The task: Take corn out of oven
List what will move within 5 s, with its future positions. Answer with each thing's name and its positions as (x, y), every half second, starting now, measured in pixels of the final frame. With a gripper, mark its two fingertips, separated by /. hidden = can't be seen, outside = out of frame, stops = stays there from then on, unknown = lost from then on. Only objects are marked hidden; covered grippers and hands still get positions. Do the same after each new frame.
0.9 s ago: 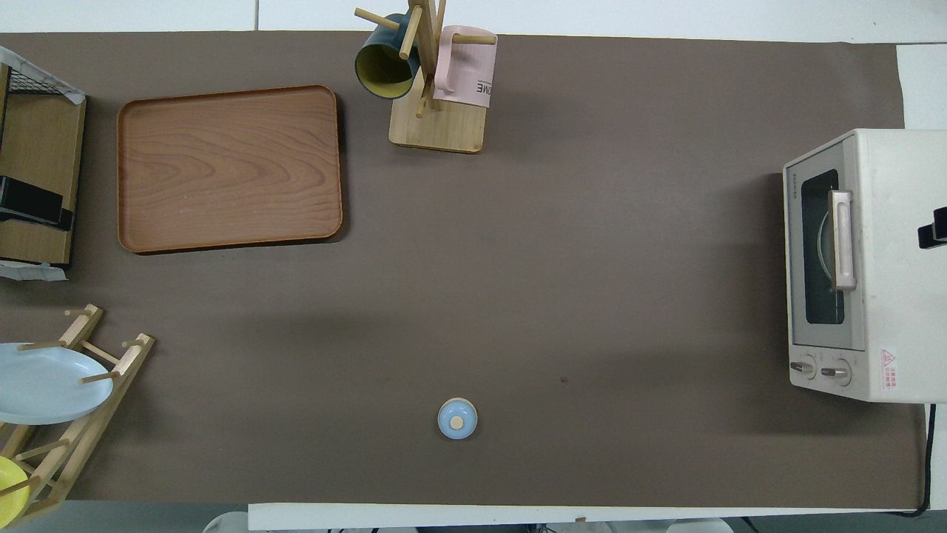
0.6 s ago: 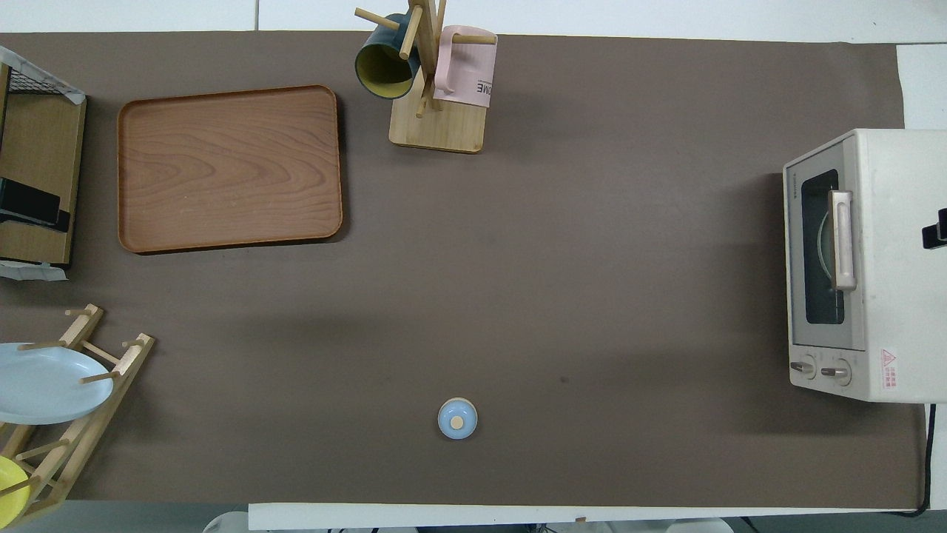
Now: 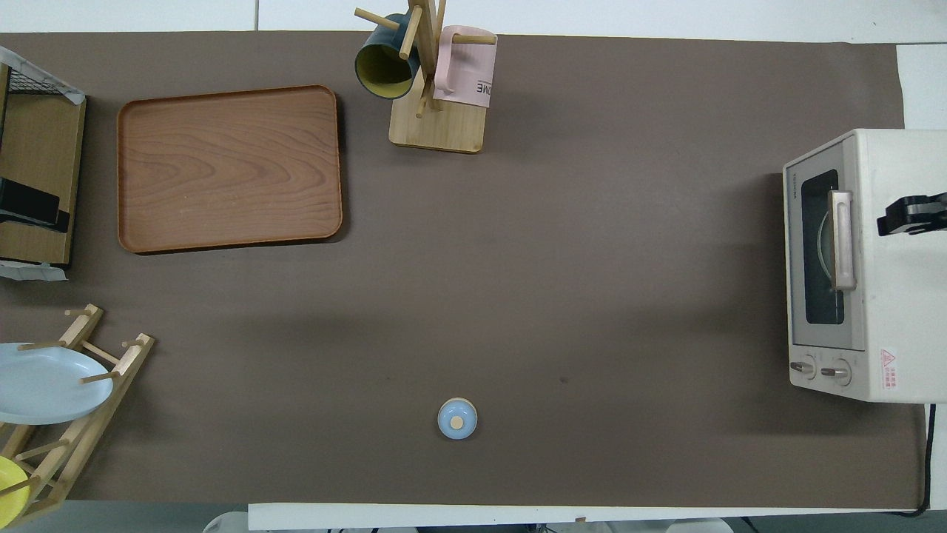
toaster oven door: (823, 244) (823, 244) (808, 244) (771, 249) (756, 251) (750, 253) stops
pale green plate: hidden hidden hidden hidden hidden hidden (808, 253) hidden hidden (530, 244) (453, 252)
yellow corn cob: hidden hidden hidden hidden hidden hidden hidden hidden hidden (577, 240) (481, 253)
robot's left gripper: (56, 221)/outside (55, 221)/outside (55, 221)/outside (55, 221)/outside (55, 221)/outside (55, 221)/outside (56, 221)/outside (59, 223)/outside (56, 248)/outside (52, 248)/outside (40, 249)/outside
robot's right gripper: (913, 227)/(882, 228) (849, 233)/(848, 233) (823, 232)/(822, 232) (726, 222)/(726, 222) (707, 221)/(706, 221) (707, 214)/(699, 214) (755, 225)/(731, 225) (760, 239)/(738, 241) (736, 235)/(734, 235) (500, 238)/(499, 238) (396, 251)/(386, 249)

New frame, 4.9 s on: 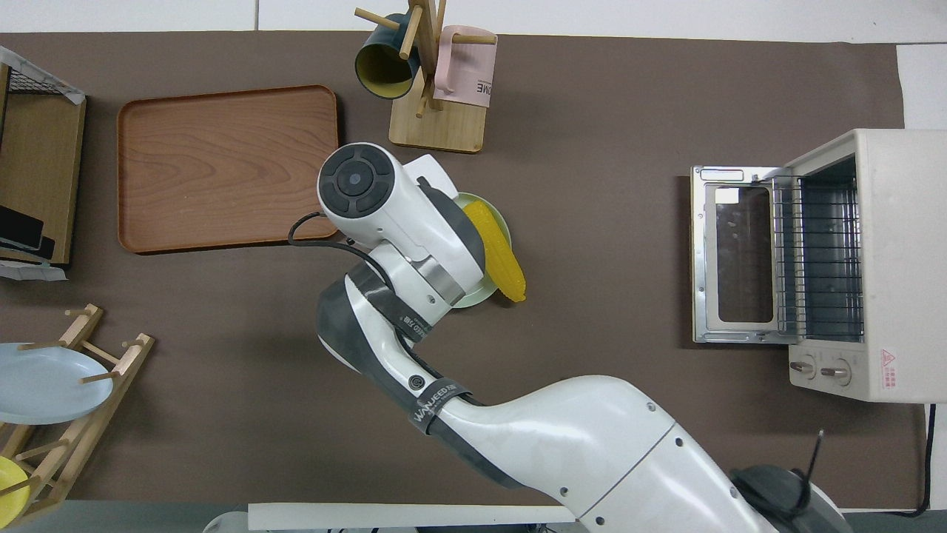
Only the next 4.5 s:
toaster oven door: (743, 255) (743, 255) (743, 255) (743, 255) (743, 255) (750, 253) (819, 245) stops
yellow corn cob: (496, 252) (448, 258) (432, 261) (434, 262) (438, 262) (394, 247) (257, 199) (246, 185) (240, 175) (225, 176)
robot's left gripper: (40, 248)/outside (66, 243)/outside (349, 261)/(291, 283) (420, 239)/(375, 269) (440, 239)/(402, 264) (399, 229)/(374, 243) (261, 186)/(232, 192) (273, 155)/(232, 161) (140, 158)/(70, 170) (50, 222)/outside
robot's right gripper: (404, 243)/(402, 243) (462, 231)/(419, 222) (639, 224)/(614, 224) (674, 261)/(673, 261) (683, 260)/(683, 260) (704, 248)/(703, 248) (835, 232)/(831, 233) outside/(899, 220) outside/(928, 227) outside/(930, 241)

